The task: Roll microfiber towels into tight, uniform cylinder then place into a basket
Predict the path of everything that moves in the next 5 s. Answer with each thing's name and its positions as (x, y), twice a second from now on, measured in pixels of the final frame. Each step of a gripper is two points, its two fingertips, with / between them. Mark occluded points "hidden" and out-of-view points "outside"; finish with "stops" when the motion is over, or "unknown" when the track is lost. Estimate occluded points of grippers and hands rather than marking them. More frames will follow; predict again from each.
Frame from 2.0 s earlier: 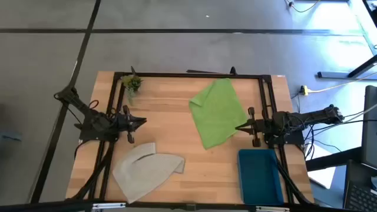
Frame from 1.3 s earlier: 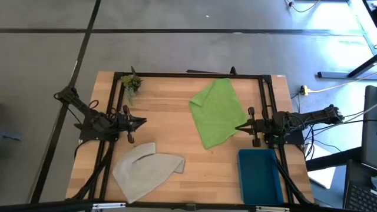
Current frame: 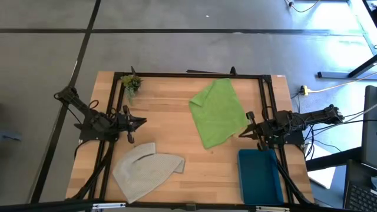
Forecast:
robot's left gripper: (147, 120)/(147, 121) (147, 120)/(147, 121) (147, 120)/(147, 121) (147, 120)/(147, 121) (147, 119)/(147, 121) (145, 118)/(145, 119) (150, 110)/(150, 112) (159, 107)/(159, 108) stops
robot's right gripper: (239, 138)/(239, 137) (243, 134)/(243, 134) (238, 116)/(238, 116) (237, 112)/(237, 112) (237, 113)/(237, 113) (239, 104)/(239, 104) (231, 91)/(231, 91) (222, 82)/(223, 81) (222, 80)/(225, 77) (221, 79)/(225, 76) (218, 89)/(221, 85)

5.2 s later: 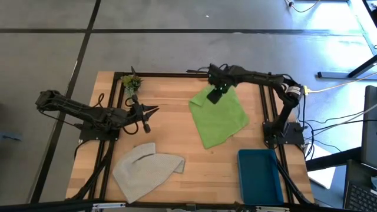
green microfiber towel: (218, 113) (218, 113) (218, 113) (218, 112) (213, 112) (203, 114) stops
robot's right gripper: (215, 96)/(218, 92) (203, 104)/(205, 100) (200, 107)/(201, 102) (200, 106)/(201, 101) (194, 108)/(194, 108) (182, 110)/(182, 110) (182, 110)/(182, 109) (181, 111)/(182, 107) (184, 107)/(185, 104) (183, 107)/(183, 107) (180, 102)/(180, 102)

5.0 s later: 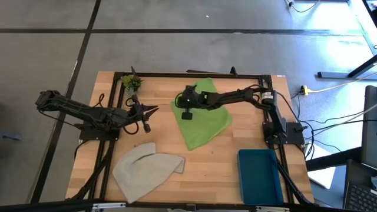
green microfiber towel: (201, 113) (200, 113) (199, 112) (199, 112) (199, 112) (199, 112) (199, 112) (199, 112) (198, 113) (194, 114) (189, 115)
robot's right gripper: (179, 101)/(179, 101) (175, 95)/(175, 95) (174, 96)/(174, 94) (188, 93)/(189, 88) (214, 104)/(217, 100) (227, 116)/(230, 113) (228, 118)/(231, 115) (228, 118)/(231, 115) (225, 124)/(227, 122) (214, 128)/(216, 127) (198, 126)/(198, 124)

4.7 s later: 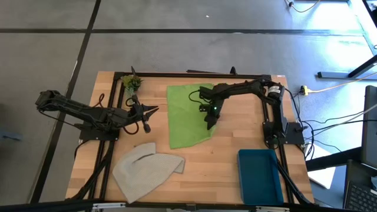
robot's left gripper: (158, 107)/(159, 108) (158, 107)/(159, 108) (159, 109)/(160, 110) (161, 113)/(161, 114) (163, 120)/(163, 121) (163, 129)/(164, 131) (165, 141)/(164, 144) (167, 145)/(167, 148) (168, 144)/(168, 147) (166, 142)/(166, 142) (163, 135)/(163, 135)
robot's right gripper: (207, 130)/(208, 128) (198, 126)/(198, 124) (203, 133)/(204, 130) (199, 132)/(199, 128) (198, 131)/(198, 128) (197, 131)/(197, 128) (192, 129)/(193, 126) (192, 129)/(192, 126) (192, 129)/(192, 126) (195, 132)/(196, 130) (204, 142)/(205, 140)

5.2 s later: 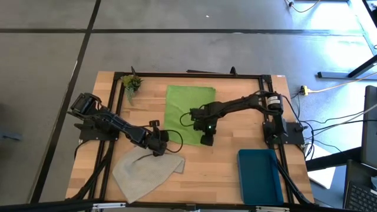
green microfiber towel: (189, 115) (190, 117) (190, 118) (191, 117) (192, 107) (191, 90) (192, 89) (193, 92) (196, 109) (196, 113) (196, 116)
robot's left gripper: (163, 135)/(163, 135) (163, 136)/(163, 136) (164, 137)/(164, 137) (165, 136)/(165, 136) (163, 103)/(163, 103) (155, 72)/(155, 72) (160, 56)/(160, 56) (163, 88)/(163, 88) (160, 120)/(160, 120) (163, 133)/(163, 133) (164, 131)/(164, 131)
robot's right gripper: (207, 146)/(208, 142) (209, 145)/(210, 140) (209, 140)/(209, 140) (208, 137)/(208, 137) (212, 110)/(212, 110) (213, 81)/(214, 81) (211, 66)/(211, 66) (214, 97)/(214, 97) (217, 123)/(217, 123) (220, 143)/(220, 143) (221, 140)/(221, 140)

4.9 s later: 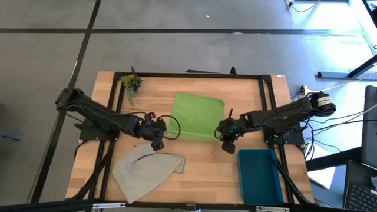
green microfiber towel: (196, 117) (197, 115) (197, 113) (199, 110) (199, 109) (199, 109) (199, 109) (199, 109) (199, 109) (196, 111) (194, 114)
robot's left gripper: (164, 131)/(164, 131) (166, 120)/(166, 120) (173, 109)/(173, 109) (175, 102)/(175, 102) (177, 99)/(177, 99) (177, 99)/(177, 99) (177, 96)/(178, 97) (180, 103)/(182, 106) (179, 110)/(180, 113) (177, 124)/(178, 127) (180, 117)/(181, 121)
robot's right gripper: (221, 141)/(221, 141) (219, 127)/(219, 127) (221, 114)/(221, 114) (223, 107)/(223, 107) (224, 104)/(224, 104) (223, 104)/(224, 103) (221, 105)/(225, 101) (215, 118)/(218, 113) (213, 121)/(216, 117) (213, 113)/(216, 108) (208, 117)/(211, 112)

